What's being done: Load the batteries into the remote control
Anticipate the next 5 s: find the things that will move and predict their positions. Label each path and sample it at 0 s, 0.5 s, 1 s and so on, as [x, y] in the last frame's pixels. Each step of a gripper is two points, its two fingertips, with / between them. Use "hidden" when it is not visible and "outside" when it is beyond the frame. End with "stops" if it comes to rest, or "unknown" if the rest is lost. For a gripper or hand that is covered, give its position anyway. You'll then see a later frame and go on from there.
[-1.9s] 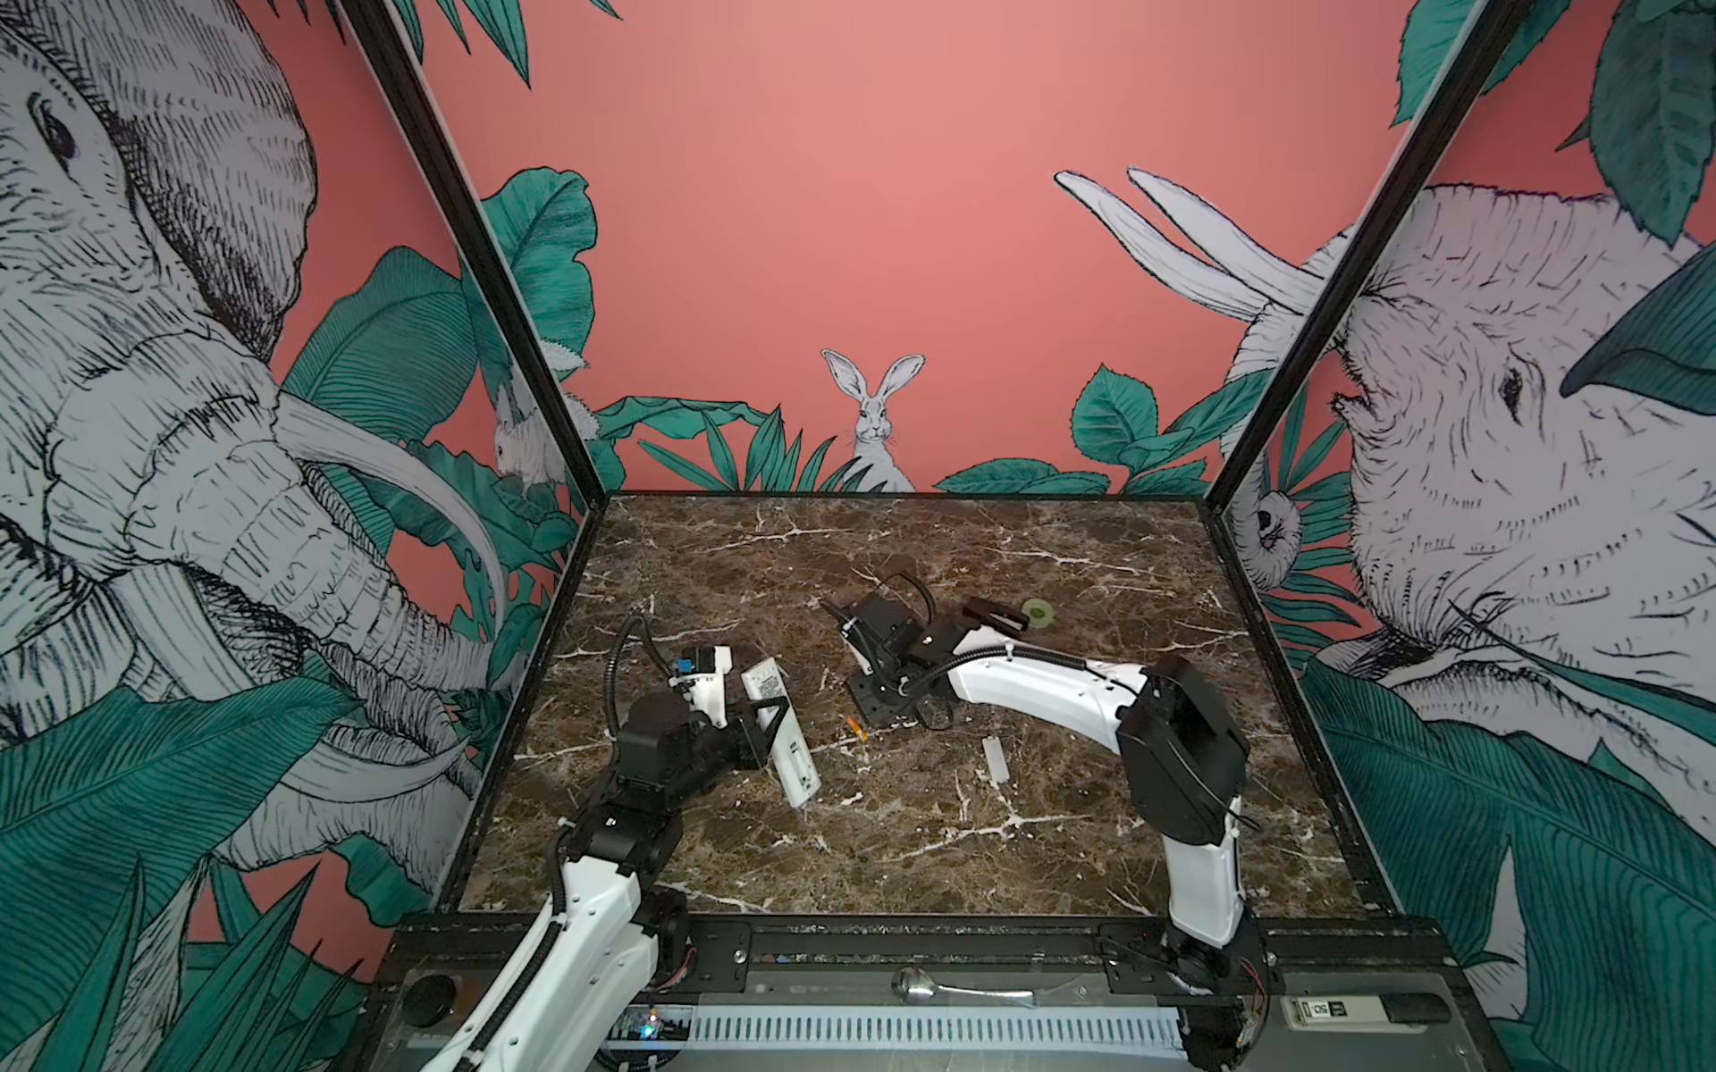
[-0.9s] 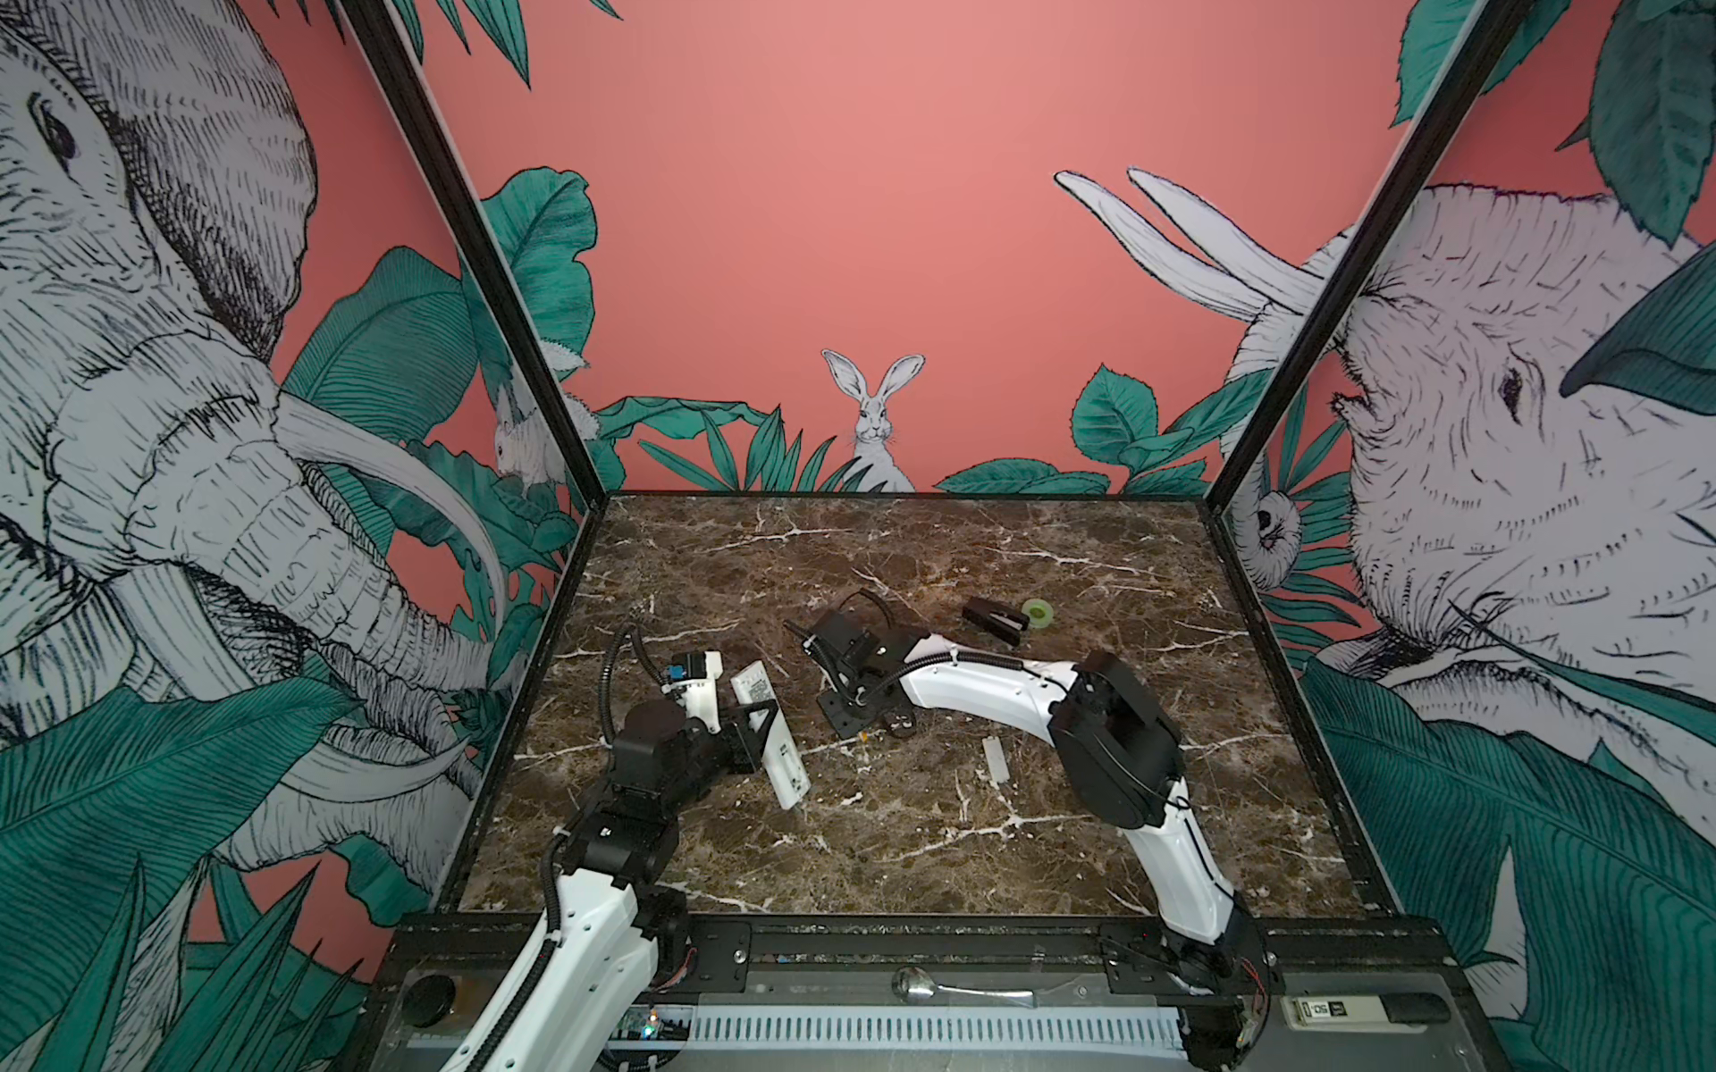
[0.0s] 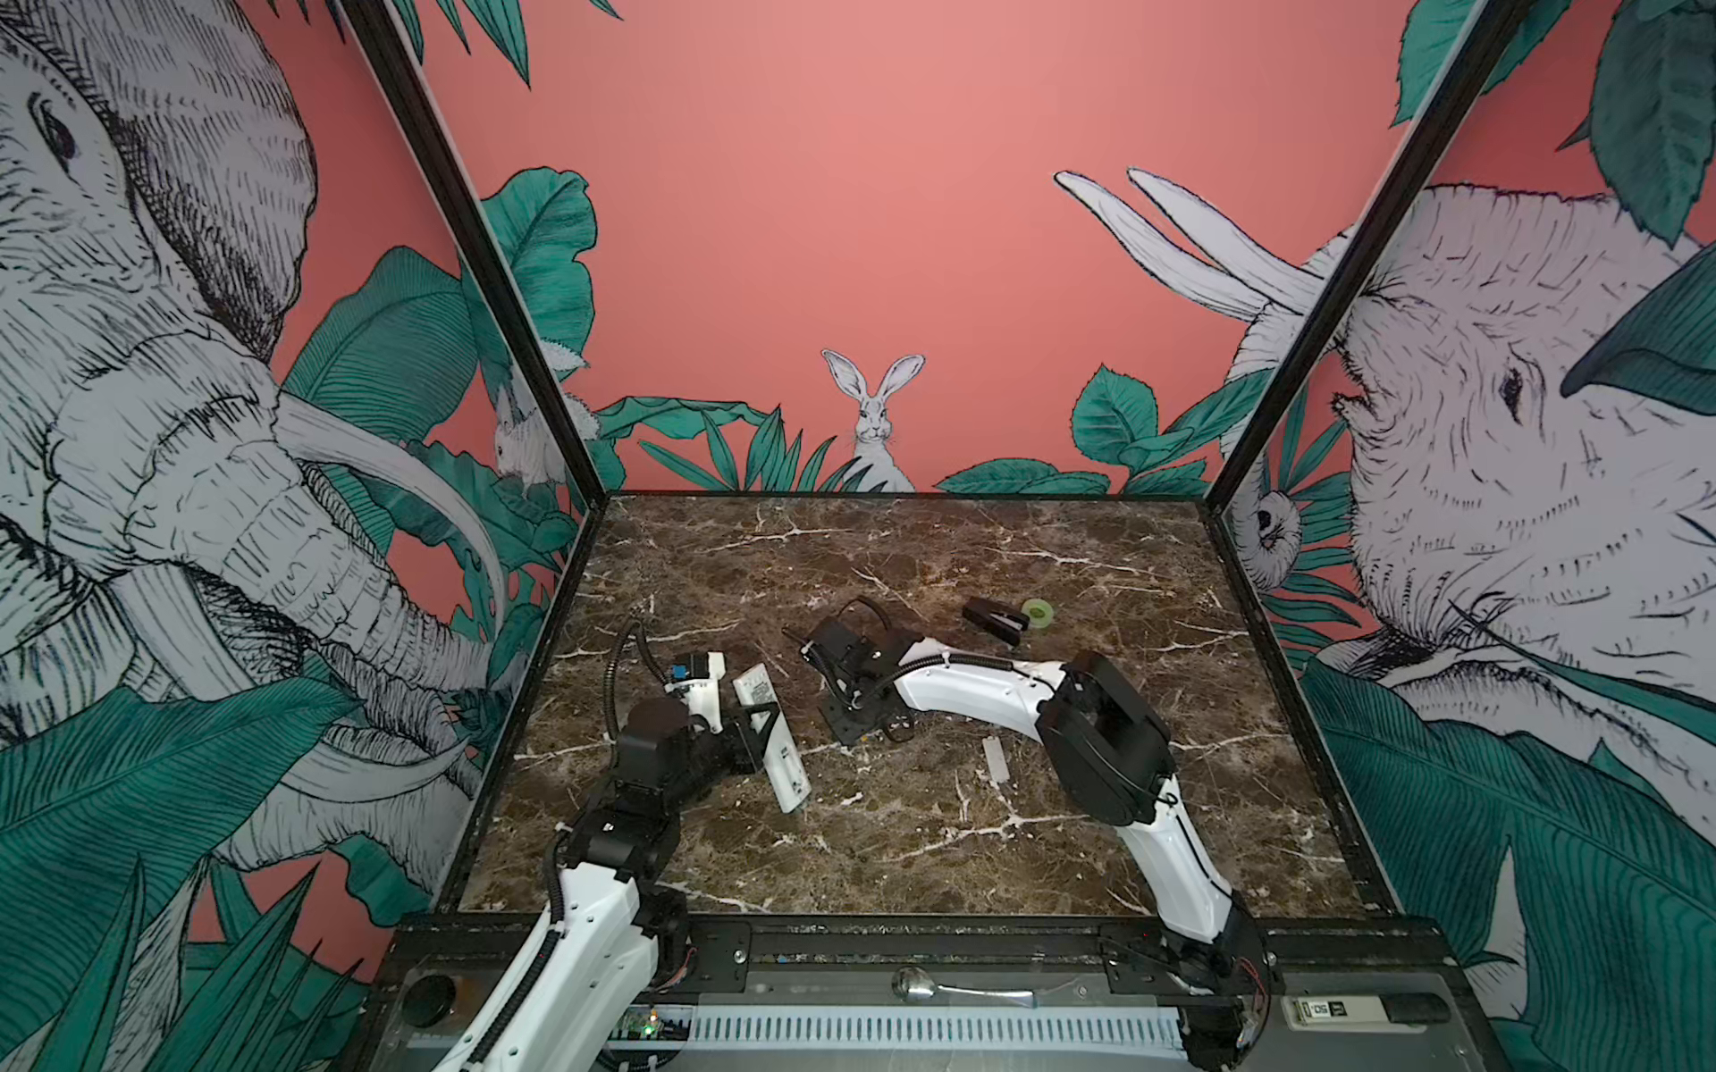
white remote control: [772, 737] [772, 737] [772, 737] [778, 737] [783, 725] [788, 713] [811, 705] [829, 695] stops
robot's left gripper: [769, 709]/[777, 708] [768, 710]/[776, 709] [770, 709]/[777, 708] [772, 709]/[780, 708] [777, 706]/[784, 704] [783, 687]/[789, 685] [803, 675]/[807, 673] [825, 668]/[829, 667] [828, 657]/[831, 655] stops
robot's right gripper: [843, 724]/[856, 716] [844, 723]/[854, 717] [846, 721]/[852, 718] [857, 726]/[860, 724] [863, 715]/[866, 714] [881, 701]/[883, 700] [877, 690]/[879, 689] [858, 692]/[860, 690] stops

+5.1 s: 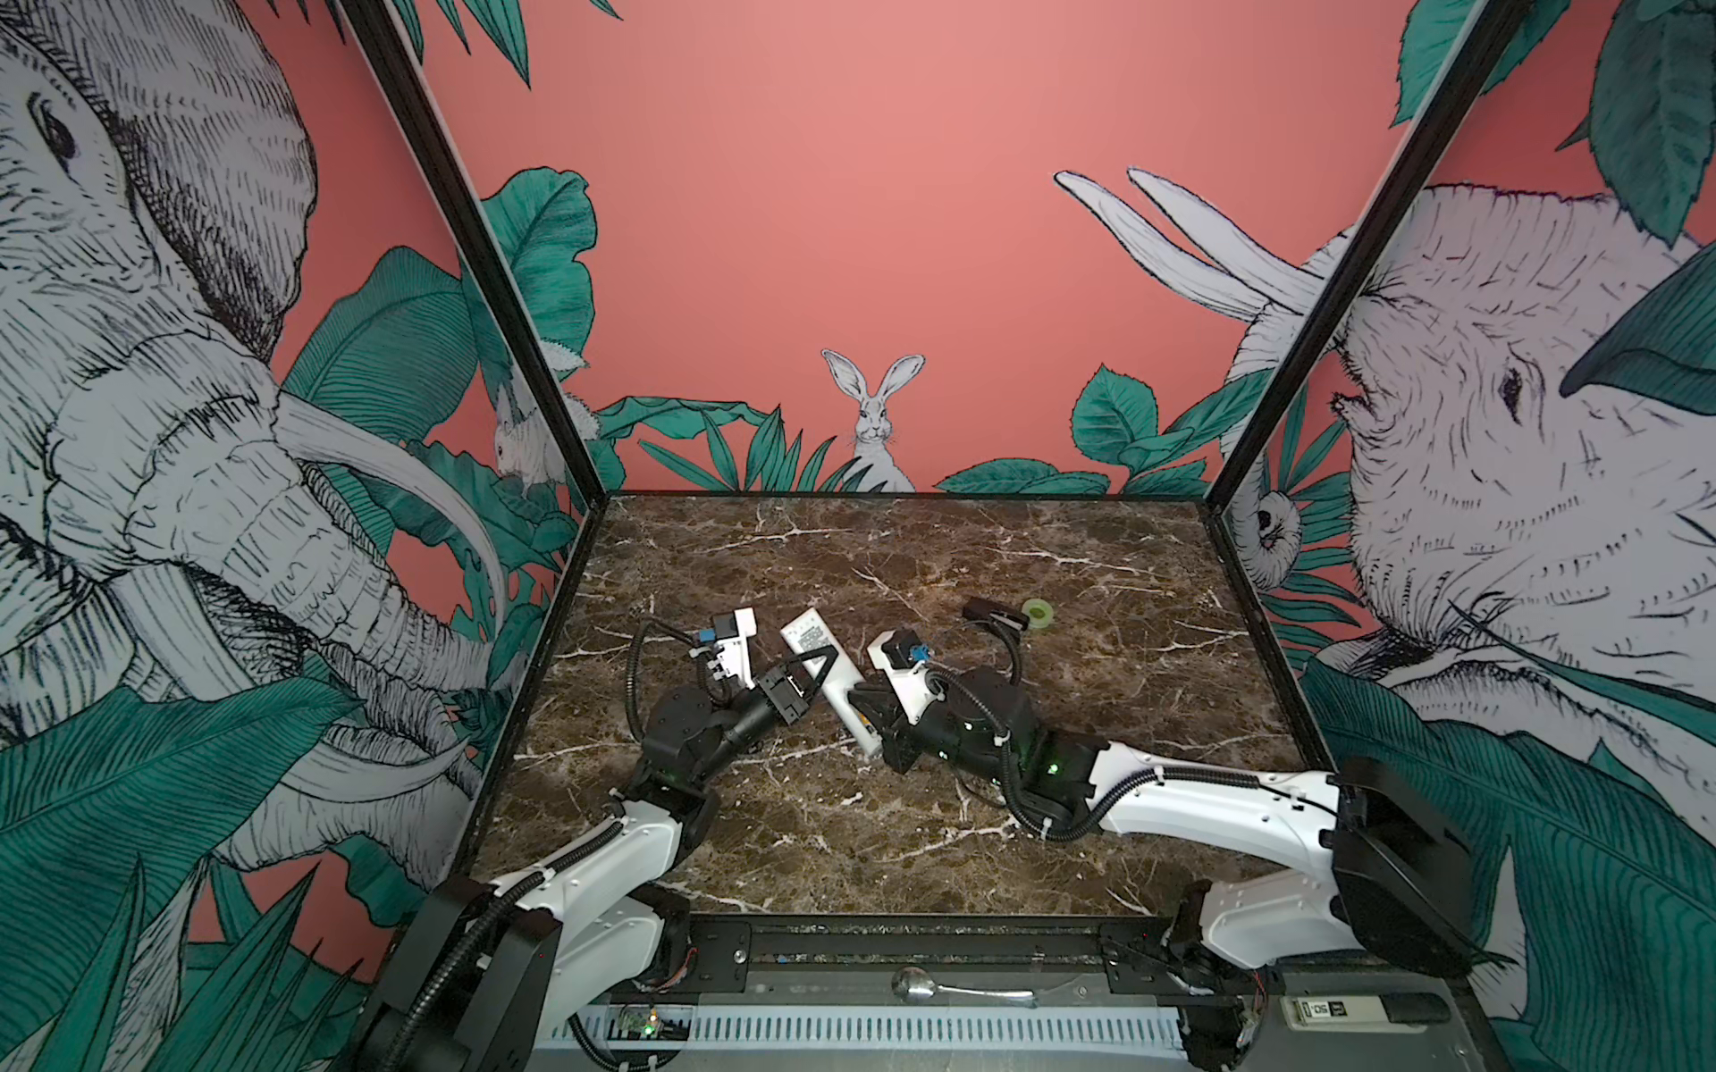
white remote control: [834, 681] [833, 678] [832, 678] [830, 678] [830, 678] [834, 683] [846, 697] [854, 716] [854, 727] stops
robot's left gripper: [831, 653]/[834, 651] [831, 650]/[834, 649] [831, 649]/[833, 647] [830, 648]/[833, 647] [830, 648]/[832, 647] [832, 651]/[835, 650] [846, 666]/[849, 666] [854, 688]/[857, 688] stops
robot's right gripper: [850, 698]/[852, 695] [849, 697]/[851, 695] [848, 698]/[853, 692] [846, 699]/[855, 691] [843, 707]/[857, 692] [847, 705]/[865, 684] [880, 718]/[894, 687] [886, 762]/[891, 720] [873, 772]/[873, 742] [867, 769]/[867, 744] [862, 772]/[861, 751]

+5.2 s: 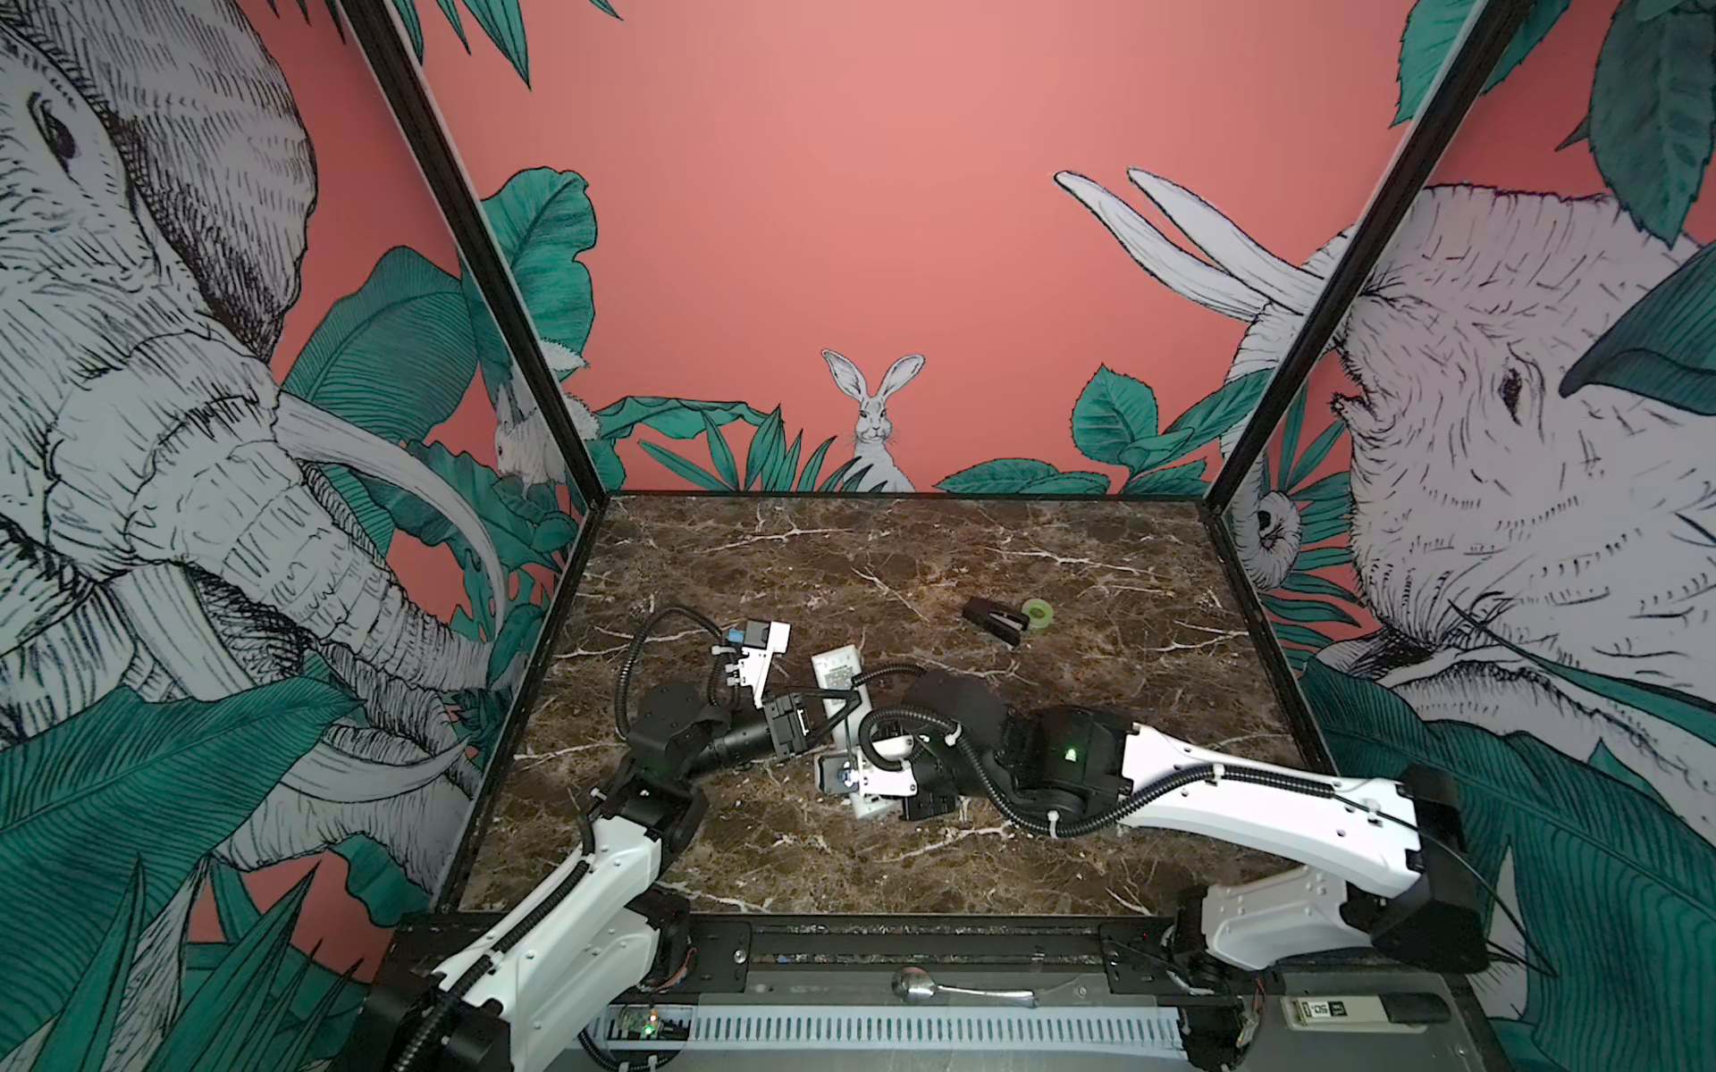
robot's right gripper: [861, 771]/[861, 753] [860, 771]/[859, 759] [858, 770]/[858, 762] [857, 766]/[857, 762] [858, 764]/[858, 760] [859, 762]/[859, 758] [861, 761]/[861, 757] [865, 771]/[865, 749] [885, 744]/[892, 712] [912, 707]/[929, 678] [922, 698]/[939, 669]

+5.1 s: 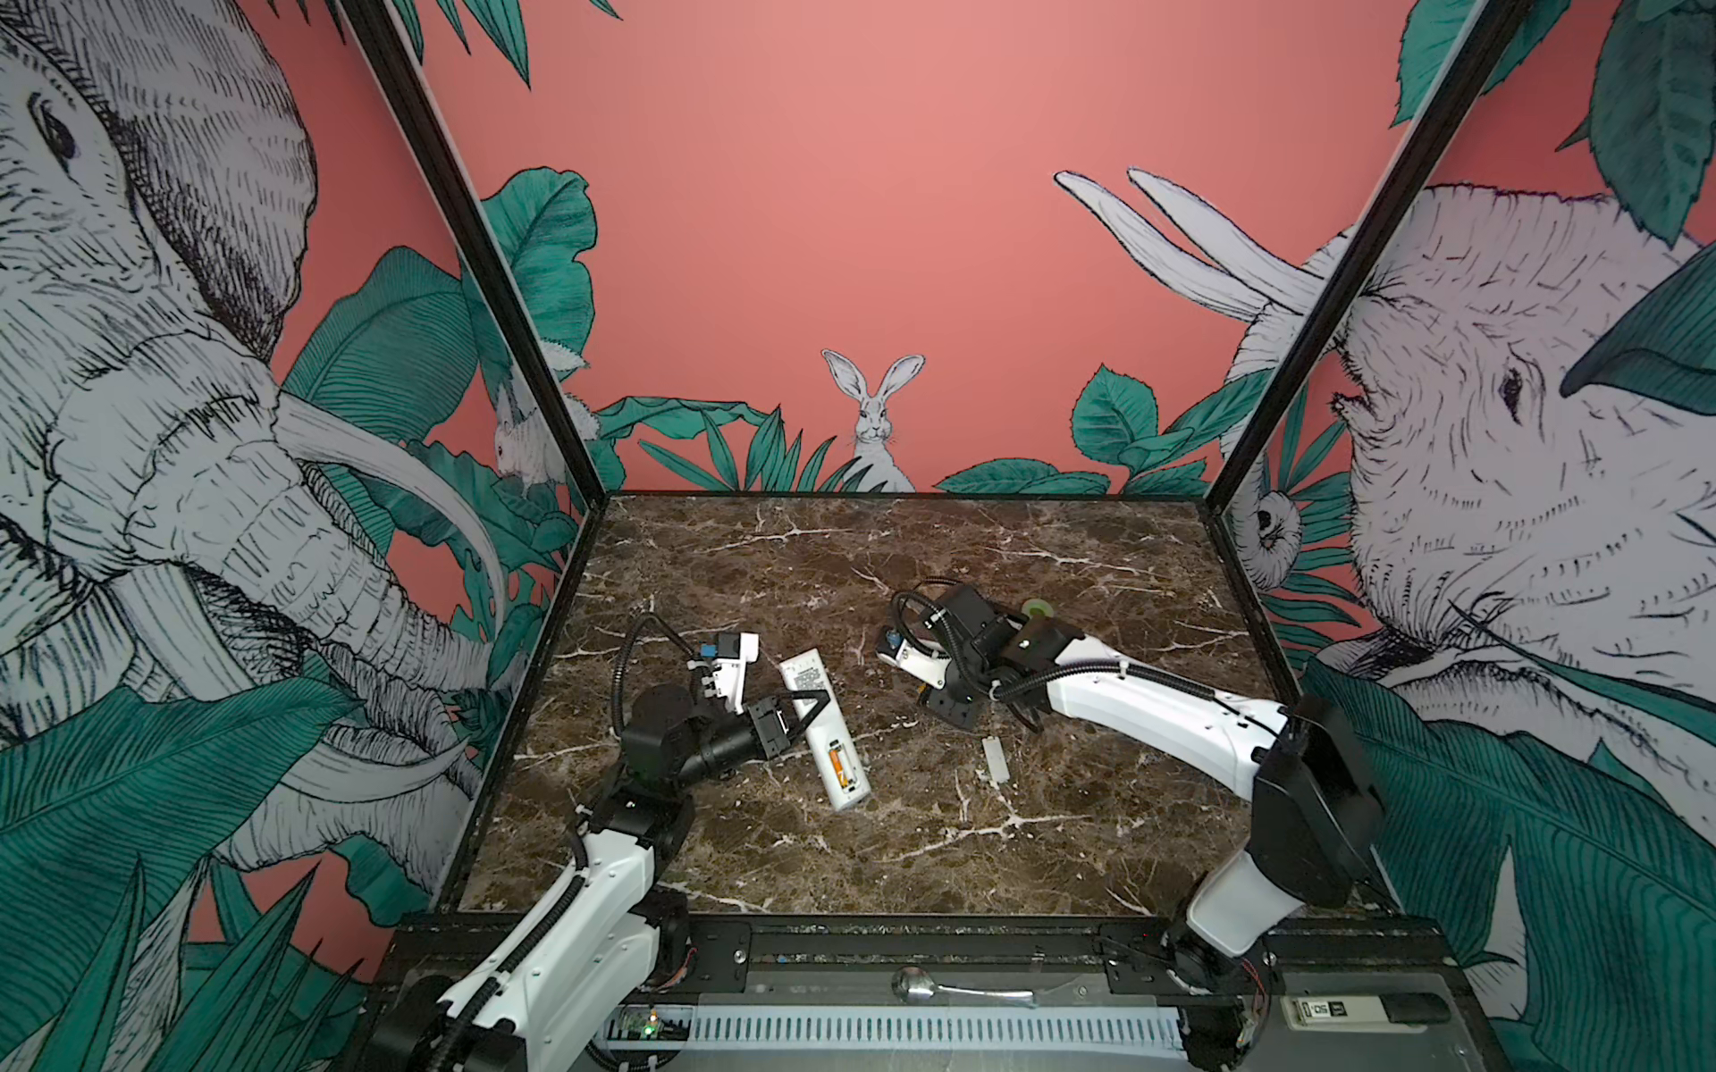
robot's right gripper: [925, 706]/[940, 674] [929, 691]/[937, 663] [922, 693]/[927, 666] [922, 693]/[927, 669] [924, 694]/[927, 677] [928, 691]/[929, 684] [937, 699]/[938, 696] [935, 719]/[937, 717] stops

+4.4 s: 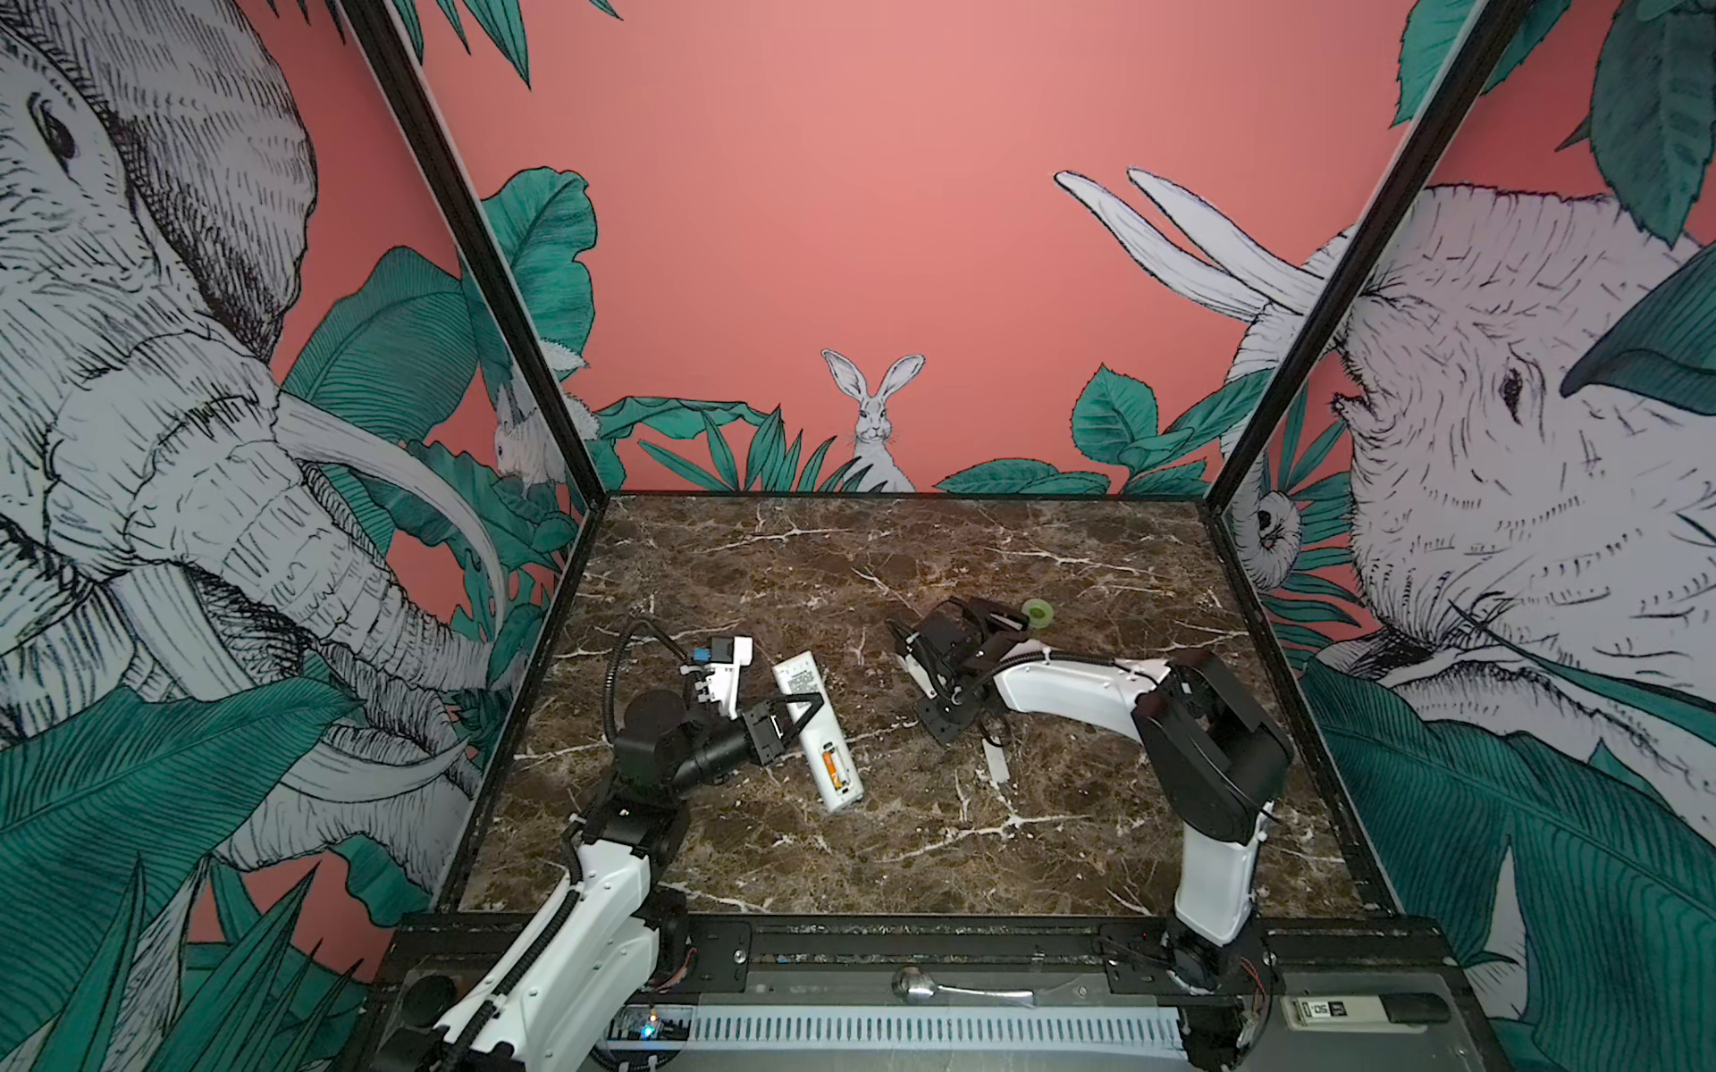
robot's left gripper: [816, 701]/[820, 700] [816, 700]/[820, 700] [815, 703]/[819, 703] [809, 695]/[813, 694] [799, 688]/[803, 687] [788, 689]/[792, 686] stops
robot's right gripper: [933, 723]/[944, 716] [937, 730]/[946, 724] [940, 729]/[943, 727] [934, 731]/[937, 729] [908, 715]/[910, 713] [867, 719]/[870, 716] [845, 740]/[847, 737] [840, 751]/[842, 748] stops

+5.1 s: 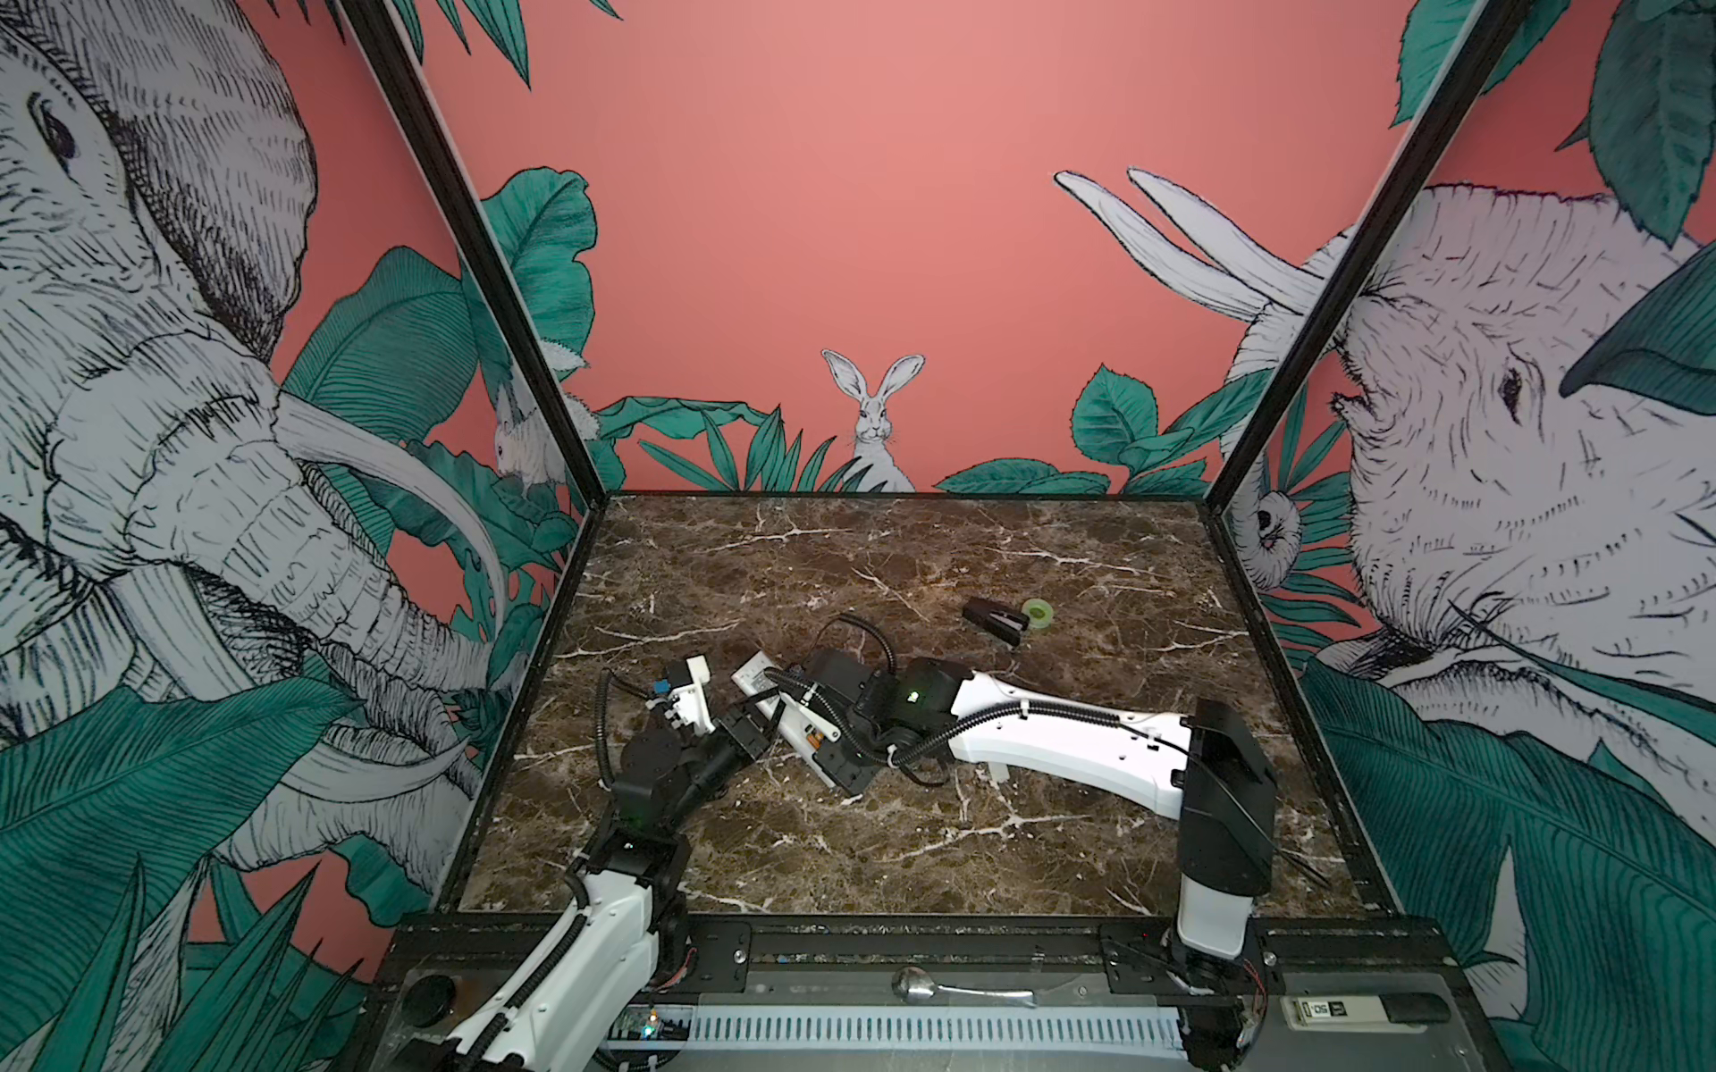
white remote control: [788, 718] [788, 720] [790, 727] [799, 734] stops
orange battery: [815, 745] [813, 747] [812, 753] [818, 764] [825, 774] [831, 783] hidden hidden hidden hidden hidden
robot's left gripper: [784, 694]/[787, 691] [782, 694]/[785, 691] [783, 699]/[787, 696] [799, 710]/[802, 707] [817, 715]/[820, 713] stops
robot's right gripper: [834, 758]/[840, 751] [824, 758]/[838, 743] [818, 762]/[837, 730] [860, 801]/[865, 757] [858, 810]/[855, 777] [854, 823]/[849, 792] [853, 822]/[848, 796] [853, 811]/[850, 793] [851, 803]/[849, 788] stops

